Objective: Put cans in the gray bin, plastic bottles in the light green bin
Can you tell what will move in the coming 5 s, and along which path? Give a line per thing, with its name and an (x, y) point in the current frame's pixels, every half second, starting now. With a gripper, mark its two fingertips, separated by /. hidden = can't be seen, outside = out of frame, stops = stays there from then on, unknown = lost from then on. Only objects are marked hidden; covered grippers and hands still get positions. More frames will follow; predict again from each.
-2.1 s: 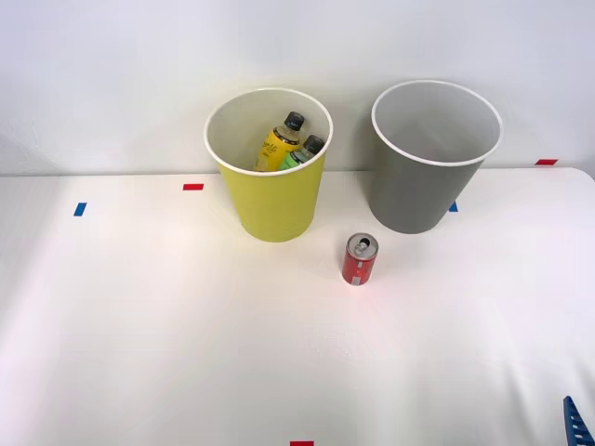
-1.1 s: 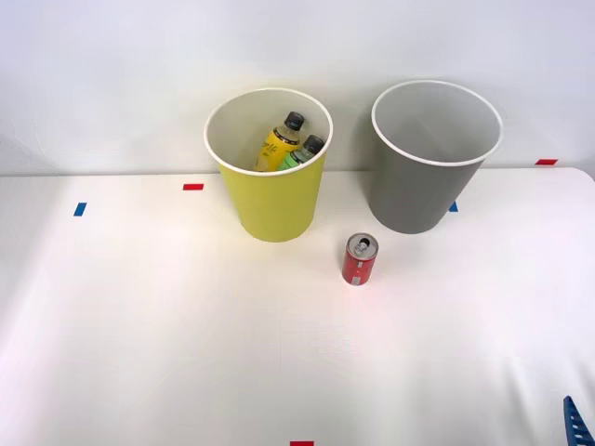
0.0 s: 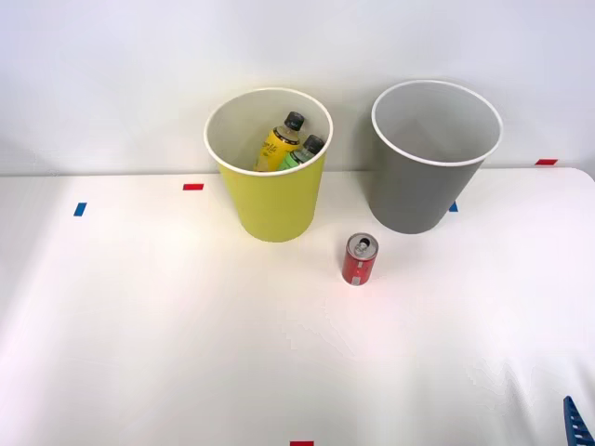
robot's right gripper: (572, 403)/outside (556, 411)/outside (518, 414)/(593, 405) (460, 387)/(529, 377) (418, 347)/(482, 336) (378, 304)/(437, 294) (353, 271)/(407, 260) (339, 247)/(390, 237) (343, 248)/(389, 237) (360, 241)/(367, 240) (360, 243)/(363, 242)

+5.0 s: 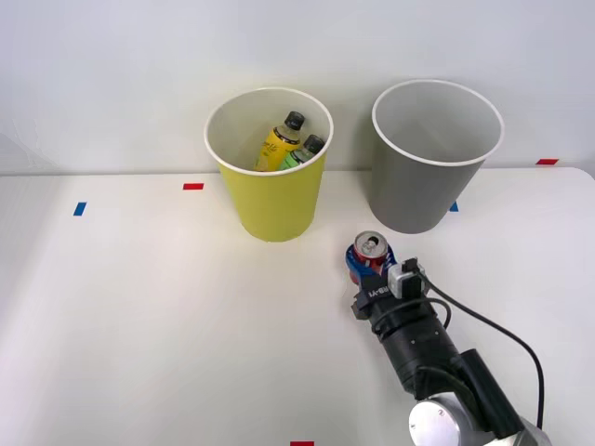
red soda can: (367, 258) (382, 216) (402, 166) (424, 110) (445, 62) (447, 74) (424, 121) hidden hidden hidden hidden
robot's right gripper: (360, 243)/(363, 242) (369, 210)/(372, 208) (388, 143)/(392, 142) (408, 59)/(412, 59) (438, 41)/(442, 40) (442, 44)/(446, 44) (418, 52)/(462, 42) (407, 64)/(466, 50) (484, 133)/(550, 128) (531, 211)/outside (534, 257)/outside

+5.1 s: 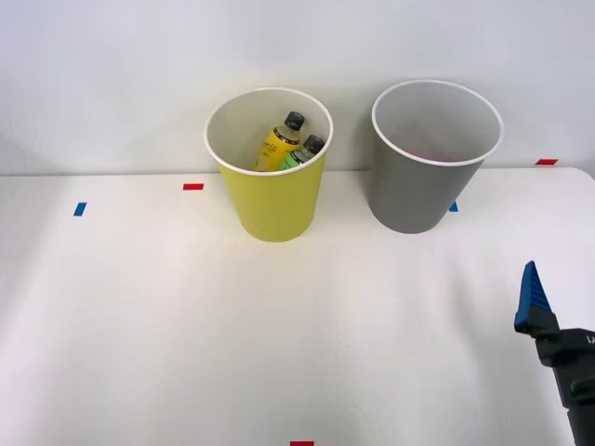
robot's right gripper: (535, 268)/outside (525, 289)/outside (530, 300)/outside (512, 315)/(586, 320) (482, 331)/(545, 325) (449, 355)/(511, 330) (460, 373)/(523, 347) (472, 380)/(536, 354) stops

